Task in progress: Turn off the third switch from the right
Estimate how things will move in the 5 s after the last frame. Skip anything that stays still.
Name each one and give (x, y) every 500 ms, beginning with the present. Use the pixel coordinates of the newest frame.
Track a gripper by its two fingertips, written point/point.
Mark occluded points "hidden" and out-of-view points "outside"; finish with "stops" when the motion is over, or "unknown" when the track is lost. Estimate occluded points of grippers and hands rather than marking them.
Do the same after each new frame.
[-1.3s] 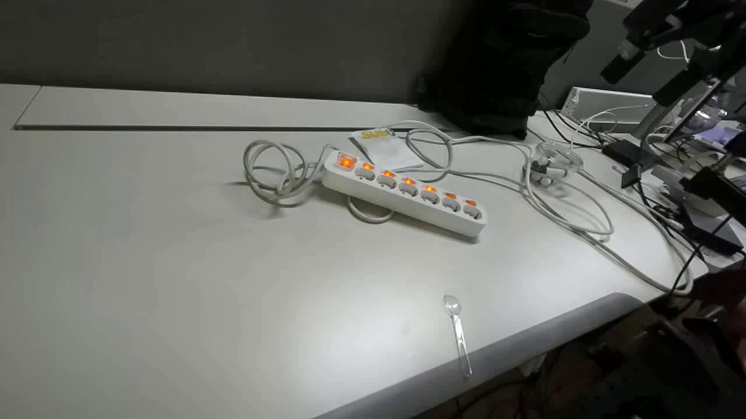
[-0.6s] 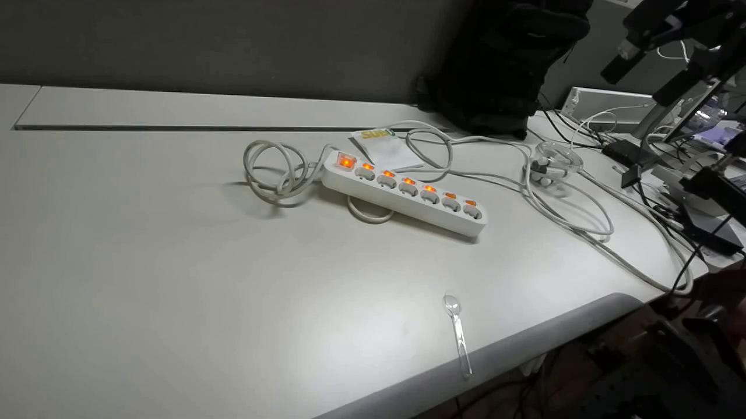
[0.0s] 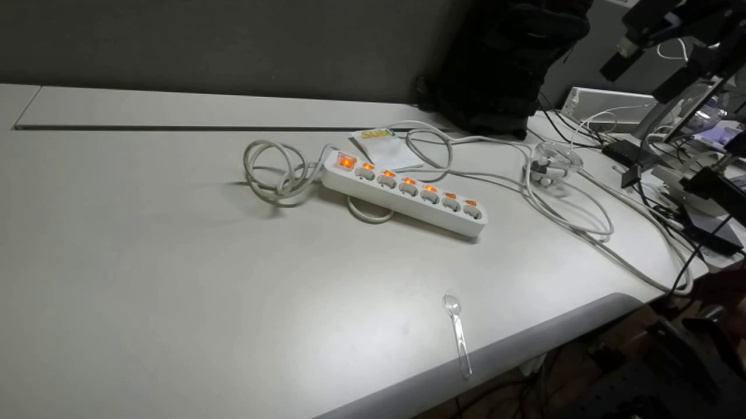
black robot gripper: (607, 76)/(657, 98) (587, 96)/(623, 111) (567, 123)/(585, 129) (548, 134)/(553, 136) (515, 149)/(519, 151) (482, 162)/(486, 163) (469, 164)/(472, 165) (456, 163)/(459, 164) (442, 179)/(445, 180) (436, 182)/(439, 183) (432, 185)/(435, 186)

